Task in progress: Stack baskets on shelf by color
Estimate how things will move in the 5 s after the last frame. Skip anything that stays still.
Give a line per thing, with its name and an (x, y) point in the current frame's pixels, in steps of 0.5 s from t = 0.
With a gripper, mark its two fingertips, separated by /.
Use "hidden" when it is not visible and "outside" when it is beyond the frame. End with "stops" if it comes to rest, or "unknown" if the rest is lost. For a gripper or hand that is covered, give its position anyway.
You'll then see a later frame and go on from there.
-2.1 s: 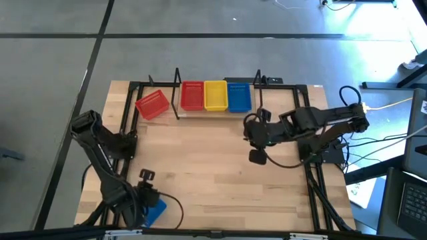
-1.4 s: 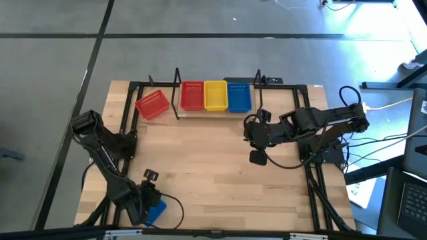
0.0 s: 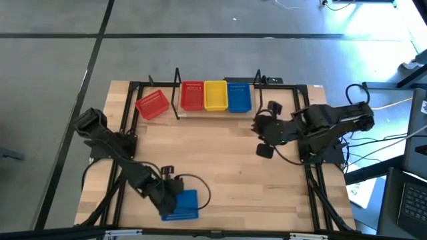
blue plastic basket: (179, 205) (211, 170) (233, 98) (242, 87) (243, 89) (242, 91) (241, 93) (240, 95) (239, 98) stops
robot's left gripper: (179, 193)/(179, 193) (204, 160)/(204, 160) (223, 96)/(223, 96) (233, 87)/(233, 87) (234, 88)/(234, 88) (232, 89)/(232, 89) (232, 90)/(232, 90) (231, 91)/(233, 91) (234, 91)/(236, 91) (239, 98)/(241, 100) (201, 95)/(203, 98)
robot's right gripper: (251, 130)/(252, 127) (267, 118)/(268, 115) (281, 109)/(281, 105) (280, 100)/(281, 97) (280, 100)/(281, 96) (280, 100)/(281, 96) (280, 100)/(281, 96) (281, 98)/(282, 95) (281, 96)/(283, 93) (283, 95)/(284, 92) (280, 109)/(281, 106)

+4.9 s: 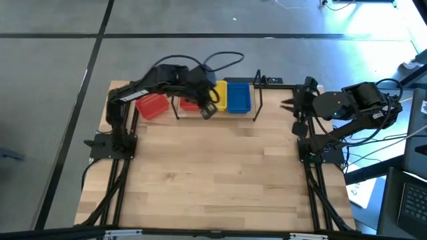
red plastic basket: (152, 105) (152, 105) (152, 105) (152, 105) (152, 105) (152, 105) (152, 105) (152, 105) (151, 104) (149, 103) (139, 97)
robot's left gripper: (210, 98)/(212, 100) (181, 89)/(184, 91) (157, 95)/(160, 95) (142, 113)/(145, 114) (152, 114)/(154, 116) (151, 115)/(153, 117) (150, 113)/(152, 115) (150, 114)/(152, 116) (152, 114)/(154, 116) (154, 117)/(154, 117) (146, 112)/(146, 112)
robot's right gripper: (281, 105)/(282, 102) (279, 111)/(280, 108) (277, 111)/(278, 107) (276, 109)/(276, 106) (275, 109)/(275, 105) (275, 107)/(276, 103) (275, 104)/(276, 101) (275, 105)/(276, 101) (274, 112)/(274, 109) stops

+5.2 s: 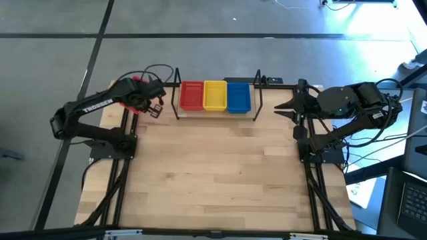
red plastic basket: (135, 95) (161, 76) (184, 74) (193, 79) (192, 83) (191, 87) (191, 91) (191, 95) (190, 95) (190, 96) (186, 97)
robot's left gripper: (144, 106)/(144, 106) (156, 85)/(156, 85) (194, 89)/(194, 89) (203, 96)/(203, 96) (197, 96)/(197, 96) (195, 96)/(195, 96) (194, 95)/(196, 96) (198, 92)/(201, 93) (198, 91)/(198, 91) (202, 92)/(202, 92) (207, 91)/(207, 91)

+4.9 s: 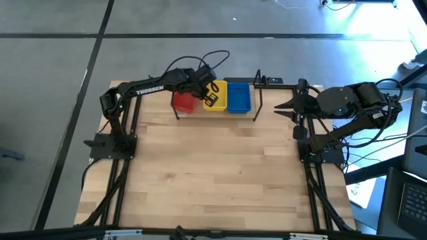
robot's left gripper: (205, 92)/(205, 92) (217, 88)/(217, 88) (209, 97)/(209, 97) (184, 98)/(184, 98) (159, 102)/(159, 102) (145, 107)/(145, 107) (136, 109)/(136, 109) (139, 111)/(139, 111) (161, 122)/(161, 122) (168, 127)/(168, 127) (170, 135)/(170, 135)
robot's right gripper: (274, 112)/(275, 108) (275, 118)/(275, 114) (278, 105)/(278, 104) (294, 103)/(294, 103) (300, 109)/(300, 109) (303, 112)/(303, 112) (302, 117)/(302, 117) (297, 120)/(297, 120) (281, 130)/(281, 130) (274, 134)/(274, 134) (269, 139)/(269, 139)

